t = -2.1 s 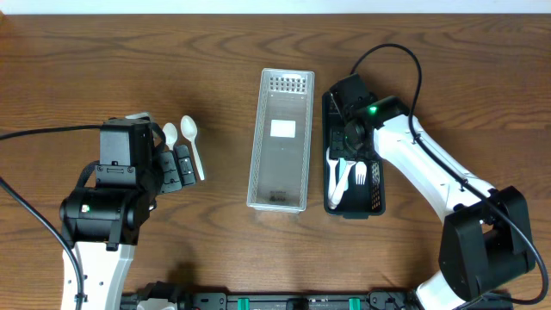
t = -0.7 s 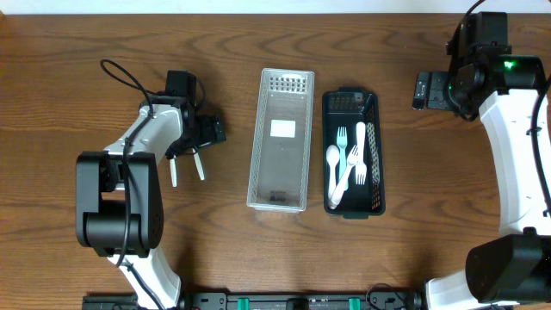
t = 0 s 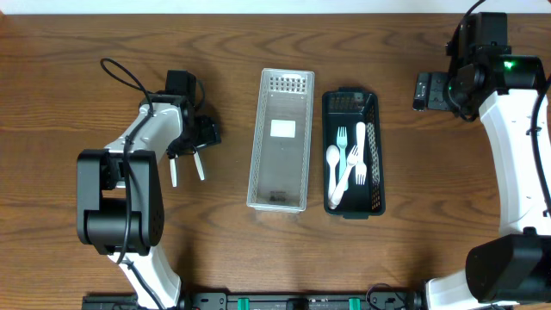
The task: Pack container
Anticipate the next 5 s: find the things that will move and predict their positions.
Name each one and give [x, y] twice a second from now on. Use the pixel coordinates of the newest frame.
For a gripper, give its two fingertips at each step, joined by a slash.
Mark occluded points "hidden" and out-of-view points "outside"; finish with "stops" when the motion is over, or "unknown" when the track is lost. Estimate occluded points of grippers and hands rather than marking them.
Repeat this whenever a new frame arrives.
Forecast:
white plastic spoon: [193, 146] [194, 147] [196, 147] [201, 141] [215, 120] [265, 142] [273, 153] stops
robot's left gripper: [184, 149]/[213, 140] [193, 148]/[204, 145] [196, 148]/[202, 146] [198, 148]/[199, 148] [210, 112]/[211, 112] [273, 135]/[274, 136] [253, 127]/[282, 135] [121, 119]/[161, 106] [144, 150]/[179, 137] [156, 156]/[189, 145] [164, 159]/[183, 153]

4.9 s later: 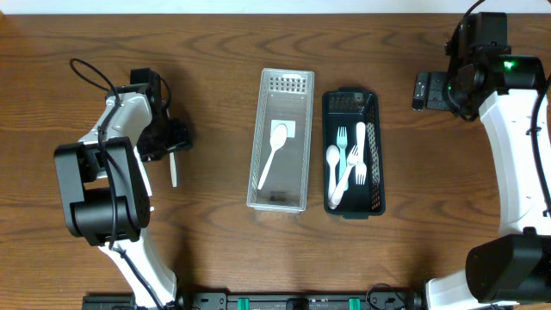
white plastic spoon: [170, 153] [172, 153] [173, 152] [202, 143] [262, 139] [287, 160] stops
robot's left gripper: [160, 157]/[186, 148] [171, 159]/[177, 157] [172, 158]/[174, 157] [195, 125]/[196, 125] [271, 132]/[272, 132] [257, 136]/[283, 142] [98, 132]/[131, 112] [114, 164]/[142, 145] [131, 171]/[159, 157] [142, 167]/[150, 164] [145, 166]/[147, 165]

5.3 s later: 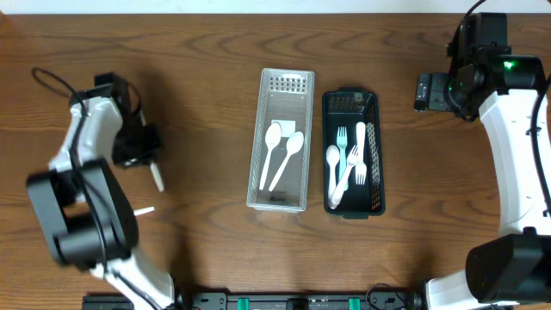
white plastic spoon: [150, 159] [223, 157] [281, 157] stops
white plastic spoon: [114, 219] [114, 219] [114, 219] [114, 219] [114, 219] [114, 219] [114, 219] [113, 217] [112, 211] [112, 206] [122, 196]
robot's left gripper: [153, 158]/[154, 158] [254, 129]/[255, 129] [277, 153]/[287, 156] [218, 114]/[242, 115] [98, 194]/[107, 151] [106, 232]/[106, 193] [111, 232]/[113, 195] [109, 223]/[114, 185] [113, 213]/[115, 198] [114, 208]/[114, 203] [121, 210]/[122, 209]

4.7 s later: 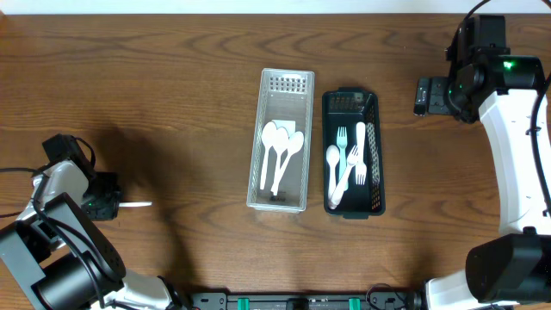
white plastic spoon: [112, 205] [129, 189] [219, 148] [268, 162] [270, 170] stops
robot's left gripper: [114, 206]/[114, 205] [130, 182]/[130, 181] [229, 133]/[230, 133] [270, 157]/[271, 158] [259, 139]/[289, 155] [153, 55]/[200, 53] [113, 35]/[161, 30] [117, 75]/[171, 74] [143, 139]/[193, 141] [149, 148]/[197, 149] [158, 182]/[202, 183]
robot's right gripper: [421, 101]/[468, 107] [421, 99]/[468, 105] [421, 100]/[468, 105] [421, 101]/[468, 106] [421, 101]/[468, 106] [403, 53]/[451, 56] outside [419, 52]/[476, 52] [428, 132]/[482, 140] [414, 172]/[463, 175] [415, 205]/[463, 207]

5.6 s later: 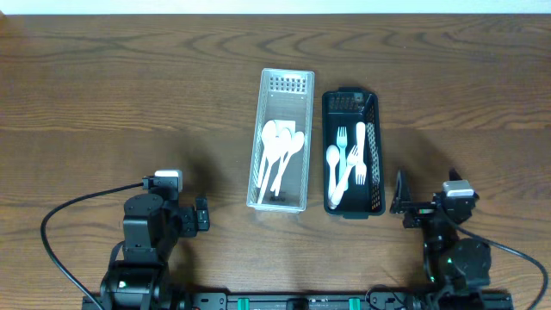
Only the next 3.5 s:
robot's left gripper: [160, 192]/[203, 193] [160, 192]/[203, 193] [160, 192]/[203, 193] [160, 192]/[203, 193] [151, 166]/[200, 171] [173, 169]/[218, 183] [168, 170]/[213, 181] [164, 170]/[210, 180]
robot's right gripper: [399, 170]/[447, 168] [387, 177]/[434, 168] stops

